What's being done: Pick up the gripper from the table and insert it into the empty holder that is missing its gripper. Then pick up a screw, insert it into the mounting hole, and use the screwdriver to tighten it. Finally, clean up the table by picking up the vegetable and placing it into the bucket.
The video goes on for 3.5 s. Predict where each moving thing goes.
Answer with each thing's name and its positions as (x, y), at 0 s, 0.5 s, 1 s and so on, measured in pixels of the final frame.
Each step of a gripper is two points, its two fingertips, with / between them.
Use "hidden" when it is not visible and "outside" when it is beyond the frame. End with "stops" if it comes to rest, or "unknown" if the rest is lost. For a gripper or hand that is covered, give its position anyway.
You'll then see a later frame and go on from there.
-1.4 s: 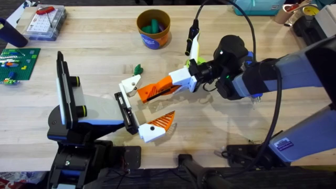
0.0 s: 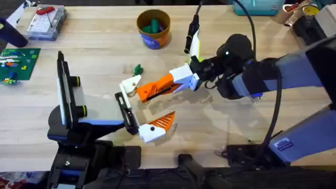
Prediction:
orange gripper finger piece: (150, 91) (149, 90) (149, 89) (149, 88) (147, 87) (141, 86) (141, 86) (139, 84)
right gripper: (146, 99)/(150, 98) (145, 98)/(150, 97) (144, 97)/(149, 96) (144, 96)/(148, 94) (142, 94)/(146, 93) (134, 93)/(139, 93) (134, 92)/(139, 92) (132, 91)/(137, 91)

